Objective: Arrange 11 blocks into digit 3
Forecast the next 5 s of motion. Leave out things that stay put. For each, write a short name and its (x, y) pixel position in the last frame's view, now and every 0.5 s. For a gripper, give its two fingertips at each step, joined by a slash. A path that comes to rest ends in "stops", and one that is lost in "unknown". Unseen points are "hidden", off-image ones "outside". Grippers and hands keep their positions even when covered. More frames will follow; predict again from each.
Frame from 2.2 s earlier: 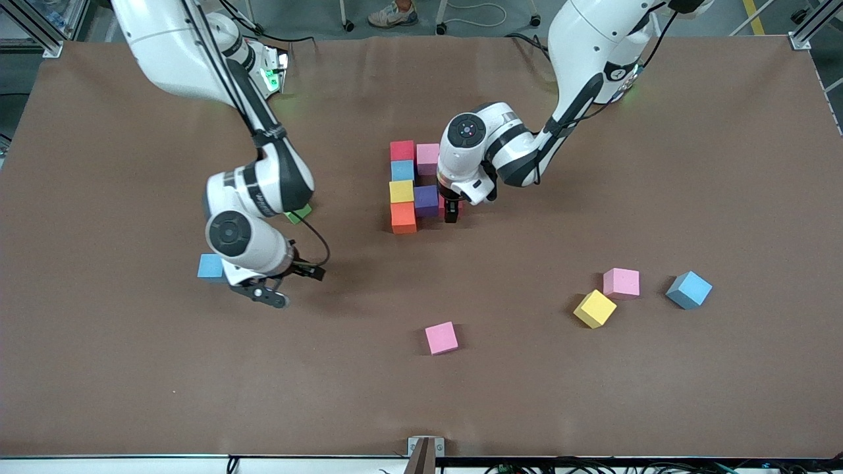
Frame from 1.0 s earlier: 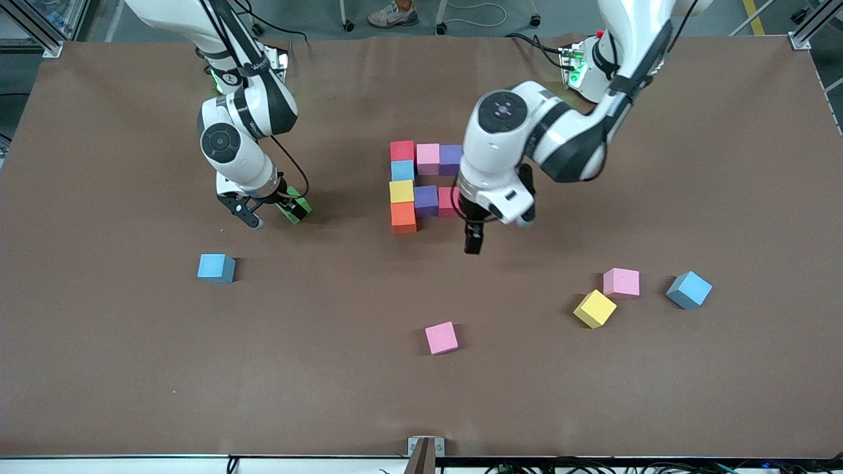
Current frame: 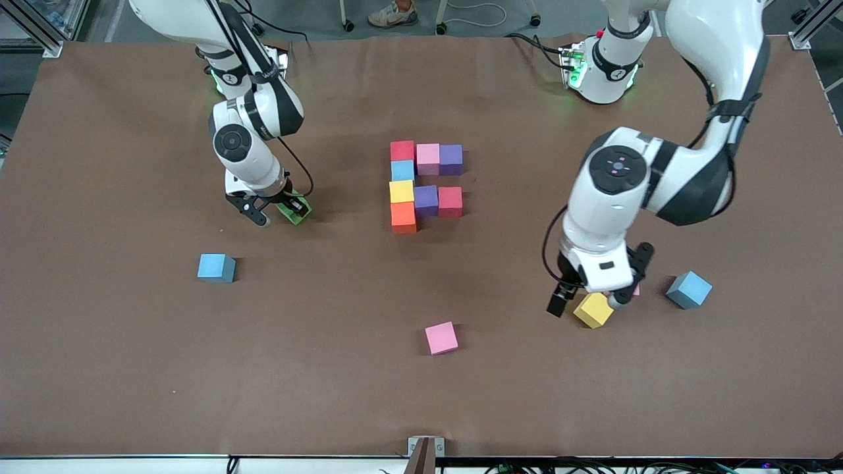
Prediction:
green block: (294, 208) (309, 230) (349, 257) (379, 263) (394, 256) (401, 249) stops
yellow block: (594, 309) (594, 309) (594, 309) (594, 309) (594, 309) (594, 309) (594, 309) (592, 309) (582, 304) (556, 290) (523, 276)
robot's left gripper: (555, 312)/(574, 277) (599, 322)/(630, 295) (586, 323)/(620, 303) (585, 310)/(618, 288) (577, 303)/(609, 280) (571, 311)/(597, 287) (578, 316)/(603, 292) (584, 321)/(603, 301) (583, 321)/(598, 305) (561, 305)/(577, 287) (514, 284)/(526, 264)
robot's right gripper: (285, 201)/(300, 213) (302, 225)/(318, 234) (340, 257)/(360, 262) (372, 264)/(393, 262) (381, 257)/(402, 254) (389, 246)/(409, 243) stops

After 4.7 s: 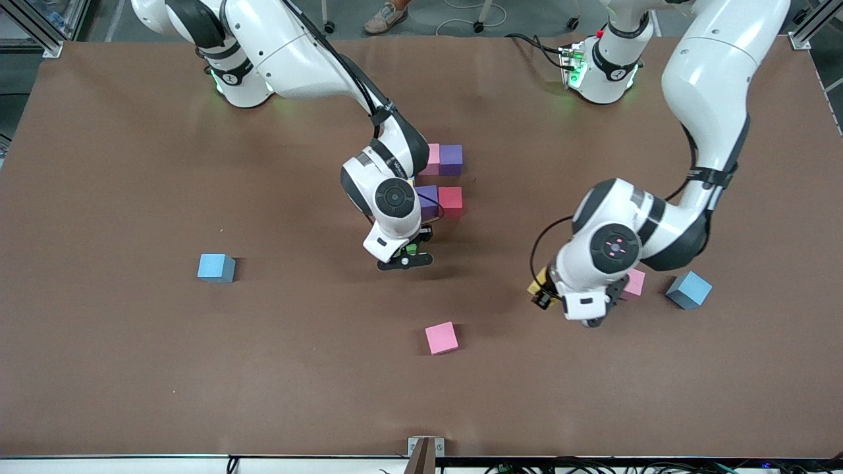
yellow block: (548, 286) (515, 273) (505, 268) (498, 264) (495, 261) (493, 259) (491, 258) stops
robot's left gripper: (543, 297)/(557, 278) (508, 282)/(519, 261) (501, 279)/(509, 257) (493, 273)/(501, 252) (491, 271)/(497, 250) stops

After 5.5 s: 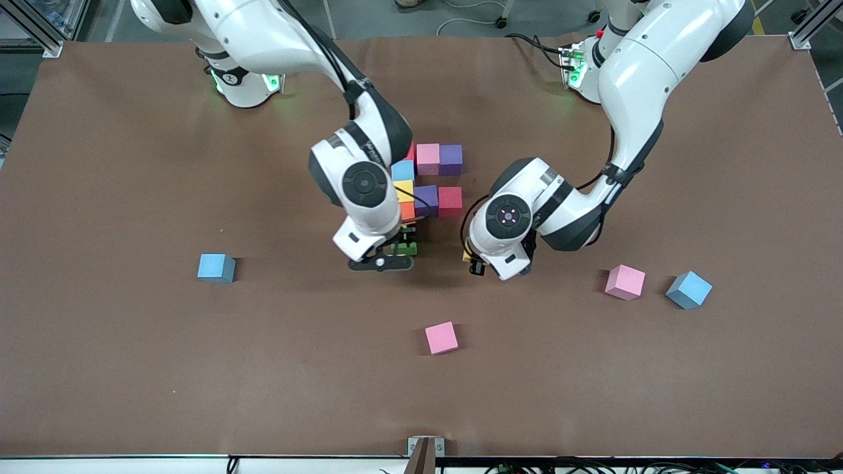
yellow block: (477, 250) (458, 242) (439, 239) (437, 241) (436, 243) (432, 242) stops
robot's left gripper: (475, 261)/(479, 239) (455, 254)/(455, 232) (438, 250)/(437, 229) (435, 250)/(435, 230) (434, 254)/(432, 235) (433, 254)/(431, 234) (430, 251)/(428, 232) stops
robot's right gripper: (369, 245)/(407, 243) (278, 260)/(319, 268) (165, 263)/(211, 264) (100, 235)/(149, 235) (41, 214)/(93, 214) (38, 209)/(91, 208) (42, 210)/(95, 209) (48, 208)/(101, 206) (48, 195)/(102, 193) (39, 173)/(93, 171) (35, 160)/(90, 157)

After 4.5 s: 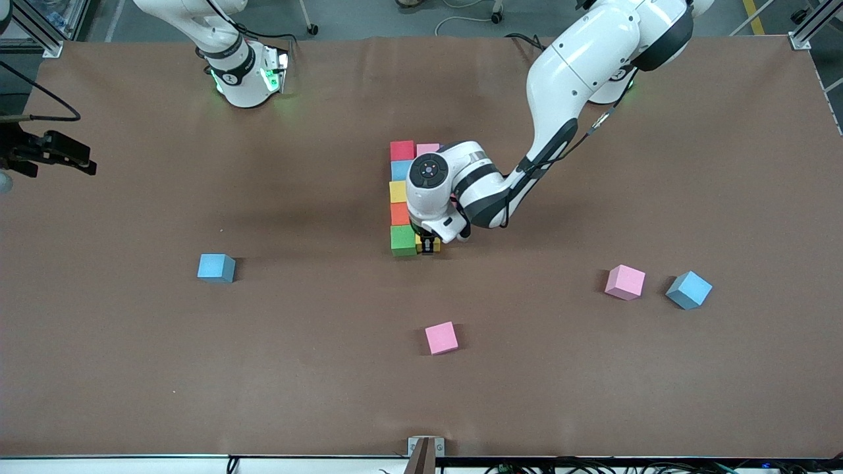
robot's left gripper: (427, 248)/(426, 229) (427, 249)/(426, 229) (427, 249)/(426, 229) (428, 252)/(428, 232) (428, 252)/(428, 233) (428, 252)/(428, 233) (428, 253)/(427, 233) (427, 258)/(426, 227) (424, 260)/(423, 228) (446, 262)/(450, 228) (544, 292)/(548, 256)
robot's right gripper: (38, 172)/(93, 170) (35, 160)/(90, 157) (35, 164)/(91, 161) (32, 168)/(88, 165) (33, 167)/(89, 163) (42, 160)/(96, 155) (43, 153)/(97, 149) (38, 145)/(93, 142) stops

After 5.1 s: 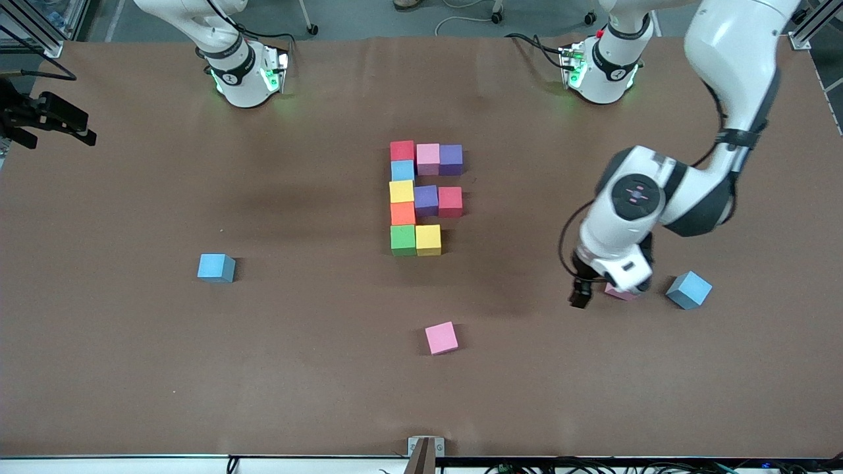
pink block: (624, 282) (624, 282) (624, 282) (624, 282) (624, 282) (616, 282) (586, 281) (529, 264) (487, 244) (469, 241) (461, 242)
robot's left gripper: (572, 300)/(576, 263) (634, 304)/(645, 270) (627, 308)/(642, 276) (636, 304)/(649, 272) (634, 299)/(647, 267) (622, 296)/(630, 273) (588, 295)/(593, 276) (528, 276)/(529, 256) (487, 254)/(486, 234) (470, 249)/(467, 230) (462, 252)/(459, 233)

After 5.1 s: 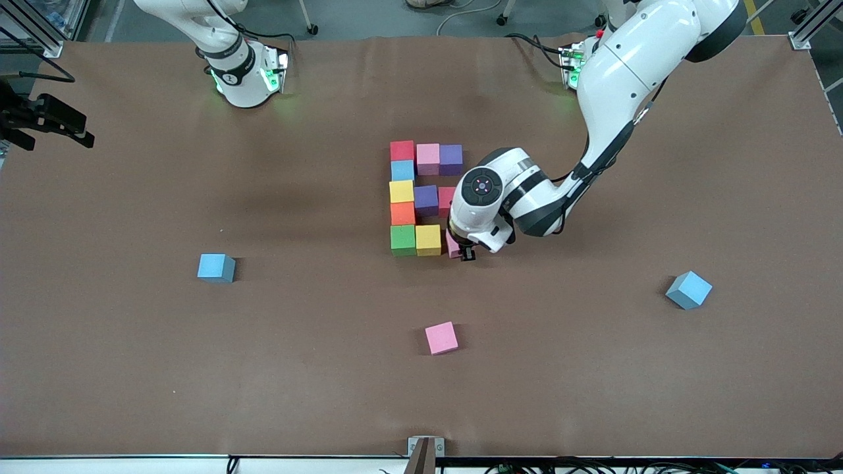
robot's left gripper: (462, 252)/(459, 233) (460, 254)/(457, 235) (457, 253)/(454, 234) (456, 255)/(454, 236) (455, 254)/(453, 235) (453, 256)/(451, 235) (455, 265)/(454, 232) (451, 258)/(460, 224) (486, 271)/(505, 236) (572, 278)/(606, 248) (643, 261)/(692, 240)

